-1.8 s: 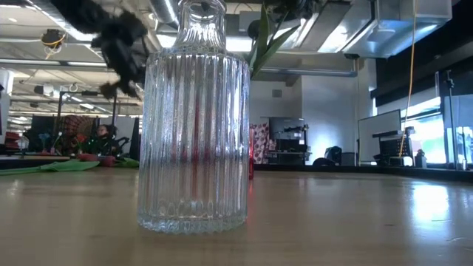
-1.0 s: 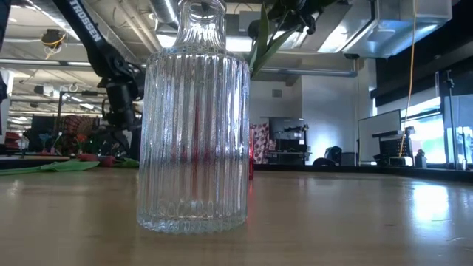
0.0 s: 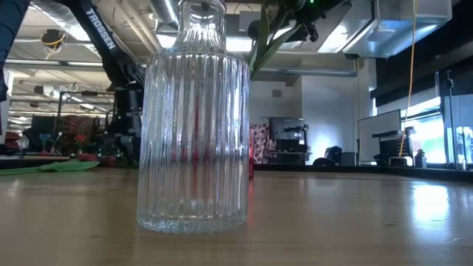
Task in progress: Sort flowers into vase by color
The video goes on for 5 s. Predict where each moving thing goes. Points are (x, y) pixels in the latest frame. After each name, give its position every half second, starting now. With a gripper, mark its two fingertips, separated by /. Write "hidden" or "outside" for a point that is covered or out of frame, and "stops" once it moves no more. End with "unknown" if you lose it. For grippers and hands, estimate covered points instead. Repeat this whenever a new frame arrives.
dark red tulip: (131, 163) (147, 106) hidden hidden hidden hidden hidden hidden hidden hidden hidden
robot's left gripper: (134, 167)/(139, 166) (154, 136)/(154, 136) (182, 15)/(182, 15) (211, 4)/(211, 4) (227, 8)/(227, 7) (207, 14)/(210, 10) (172, 41)/(177, 36) (159, 56)/(165, 51) (125, 76)/(132, 72) (67, 115)/(81, 114) (72, 155)/(86, 158)
robot's right gripper: (267, 35)/(279, 44) (277, 17)/(287, 25) outside/(271, 1) outside outside outside (236, 34)/(236, 35) (230, 59)/(231, 60) (231, 69)/(240, 77) (260, 10)/(266, 25) outside

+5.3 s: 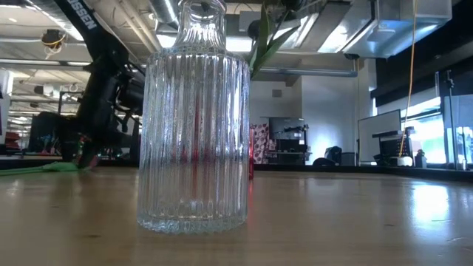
dark red tulip: (55, 167) (68, 163) hidden hidden hidden hidden hidden hidden hidden hidden hidden
robot's left gripper: (68, 166)/(81, 170) (93, 162)/(94, 162) (166, 45)/(166, 45) outside outside outside outside outside outside outside (167, 4)/outside
robot's right gripper: outside outside outside outside outside outside outside outside outside (243, 20)/(243, 20) (238, 38)/(238, 38)

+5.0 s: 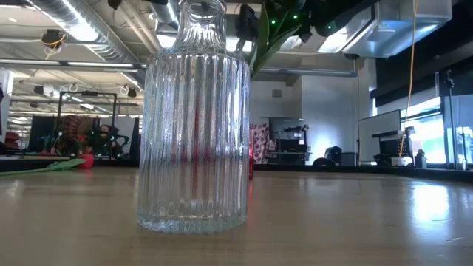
robot's left gripper: (167, 4)/outside (155, 38)/(160, 34) (148, 44)/(153, 40) (141, 48)/(146, 45) (124, 58)/(130, 55) (114, 65)/(121, 62) (90, 94)/(99, 96) (67, 143)/(75, 146) (49, 165)/(63, 170) (50, 167)/(63, 171) (71, 157)/(84, 159)
robot's right gripper: (238, 38)/(238, 38) (242, 39)/(242, 39) (242, 33)/(242, 33) (239, 42)/(240, 43) (235, 64)/(240, 67) (237, 55)/(249, 67) outside/(269, 3) outside outside outside outside

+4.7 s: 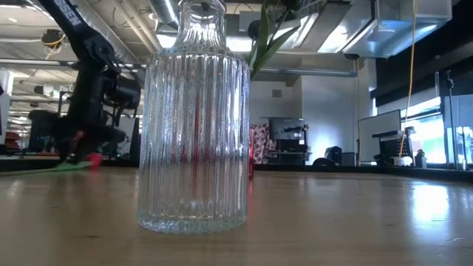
bright red tulip: (63, 166) (63, 167) (77, 161) hidden hidden hidden hidden (203, 2) (200, 6) (194, 41) (197, 81)
robot's left gripper: (64, 162)/(74, 165) (74, 163)/(90, 165) (87, 173)/(90, 173) (142, 65)/(142, 65) outside outside outside outside outside outside outside

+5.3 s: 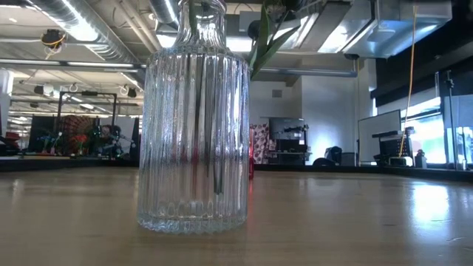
robot's left gripper: outside outside outside (38, 10)/outside (86, 14)/outside (124, 11)/outside (115, 18)/outside outside outside outside outside

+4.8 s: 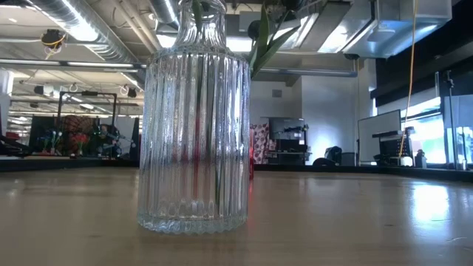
green-stemmed flower: hidden hidden (200, 41) (188, 89) stops
robot's left gripper: outside outside outside outside outside outside outside outside outside (76, 23)/(76, 23) outside

